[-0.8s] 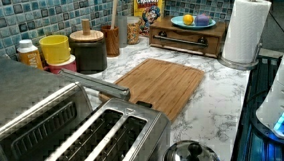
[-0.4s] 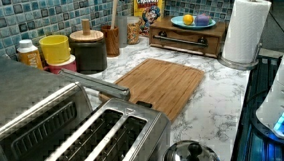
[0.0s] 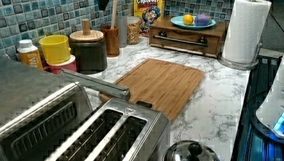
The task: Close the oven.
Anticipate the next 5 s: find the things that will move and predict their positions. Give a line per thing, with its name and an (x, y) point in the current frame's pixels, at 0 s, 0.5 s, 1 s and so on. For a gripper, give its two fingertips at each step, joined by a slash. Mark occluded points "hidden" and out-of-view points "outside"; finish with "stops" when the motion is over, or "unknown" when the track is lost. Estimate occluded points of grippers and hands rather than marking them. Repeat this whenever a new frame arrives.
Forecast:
toaster oven door: (91, 91) (91, 91) (91, 91) (91, 91) (91, 91) (91, 91) (91, 91) (91, 91) (91, 91) (90, 90) (83, 83)
black robot gripper: (101, 10)/(103, 10) (98, 32)/(101, 33) (102, 58)/(104, 59) (108, 75)/(110, 76) (110, 86)/(112, 87) (100, 84)/(103, 85) (97, 81)/(99, 82) (96, 82)/(99, 83) (96, 82)/(99, 83) (96, 79)/(98, 80) (83, 72)/(86, 74)

